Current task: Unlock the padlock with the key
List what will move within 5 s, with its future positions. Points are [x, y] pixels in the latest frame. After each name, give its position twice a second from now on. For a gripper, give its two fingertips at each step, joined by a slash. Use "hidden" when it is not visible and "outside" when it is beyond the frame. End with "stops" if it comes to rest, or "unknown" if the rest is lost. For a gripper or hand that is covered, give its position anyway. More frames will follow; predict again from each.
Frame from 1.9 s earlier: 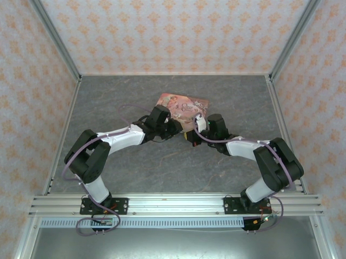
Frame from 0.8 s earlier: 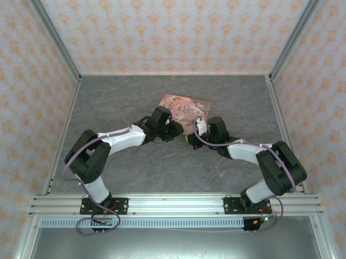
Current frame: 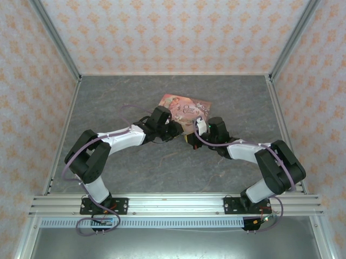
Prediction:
small silver key: [184, 135] [183, 134] [182, 133] [182, 133] [182, 132] [181, 132] [181, 135] [181, 136] [179, 134] [178, 132] [177, 132]
robot's left gripper: [180, 133]/[183, 131] [180, 132]/[183, 130] [179, 132]/[182, 130] [179, 132]/[181, 130] [179, 132]/[181, 130] [179, 131]/[181, 129] [180, 136]/[182, 134] [178, 138]/[184, 133] [166, 135]/[173, 126] [171, 133]/[175, 126] [177, 130]/[178, 127]
robot's right gripper: [186, 136]/[186, 136] [186, 134]/[186, 134] [184, 135]/[184, 135] [184, 134]/[184, 134] [183, 133]/[183, 133] [182, 132]/[182, 132] [182, 138]/[182, 138] [181, 136]/[181, 136] [180, 136]/[180, 136] [178, 133]/[178, 133] [178, 132]/[178, 132]

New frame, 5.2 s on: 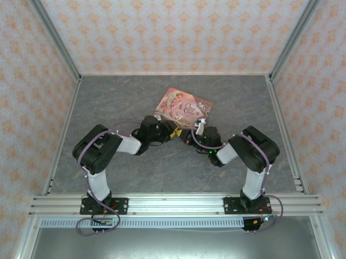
robot's left gripper: [176, 130]/[178, 126] [176, 129]/[177, 127] [174, 131]/[175, 130] [172, 133]/[173, 132] [173, 134]/[174, 133] [174, 135]/[174, 134] [174, 135]/[174, 134] [174, 135]/[174, 134] [173, 135]/[174, 133] stops
robot's right gripper: [178, 132]/[178, 132] [178, 132]/[179, 133] [183, 136]/[189, 137] [184, 144]/[191, 137] [182, 148]/[185, 139] [176, 141]/[179, 135] [176, 139]/[178, 136] [176, 138]/[177, 137] stops

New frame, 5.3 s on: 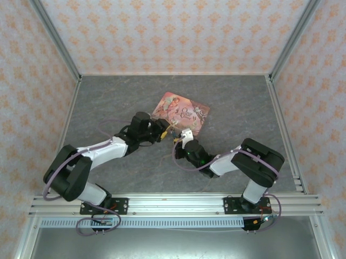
pink illustrated box: [181, 114] [181, 114] [181, 115] [178, 114] [176, 113] [173, 114] [171, 116] stops
robot's left gripper: [166, 132]/[170, 125] [147, 131]/[155, 122] [139, 130]/[151, 120] [144, 115]/[158, 107] [148, 120]/[161, 114] [146, 131]/[158, 124] stops
robot's right gripper: [176, 140]/[176, 140] [177, 140]/[177, 140] [180, 141]/[181, 142] [179, 139]/[186, 141] [184, 126]/[191, 129] [185, 126]/[192, 126] [179, 132]/[185, 132] [174, 133]/[179, 132] [175, 134]/[178, 134] [177, 136]/[179, 135] [179, 135]/[179, 135]

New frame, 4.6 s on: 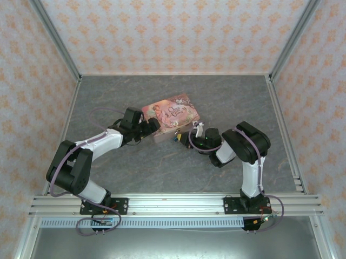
small blue padlock: [176, 138] [176, 137] [178, 135] [180, 133] [185, 130] [190, 131] [193, 144] [197, 158] [198, 163] stops
small silver key: [175, 141] [174, 140] [176, 139] [178, 138] [182, 135] [187, 135] [192, 149] [196, 163] [197, 169] stops
robot's left gripper: [145, 133]/[157, 126] [145, 133]/[157, 126] [145, 134]/[157, 126] [146, 136]/[159, 128] [145, 137]/[158, 129] [136, 133]/[151, 125] [123, 134]/[139, 126] [120, 138]/[137, 131] [119, 142]/[136, 134] [112, 138]/[129, 132] [102, 125]/[122, 120]
robot's right gripper: [178, 135]/[179, 135] [179, 135]/[179, 135] [181, 133]/[181, 133] [183, 131]/[183, 131] [188, 125]/[188, 125] [193, 127]/[193, 127] [202, 145]/[202, 145] [200, 161]/[200, 161] [197, 156]/[200, 156] [211, 135]/[220, 135] [230, 126]/[250, 129]

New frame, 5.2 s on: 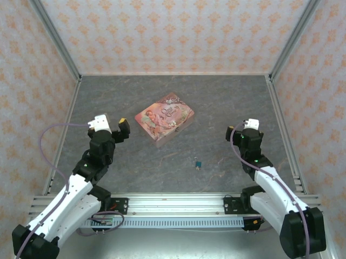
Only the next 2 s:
robot's right gripper: [233, 128]/[253, 131] [235, 124]/[253, 129] [234, 115]/[252, 119] stops

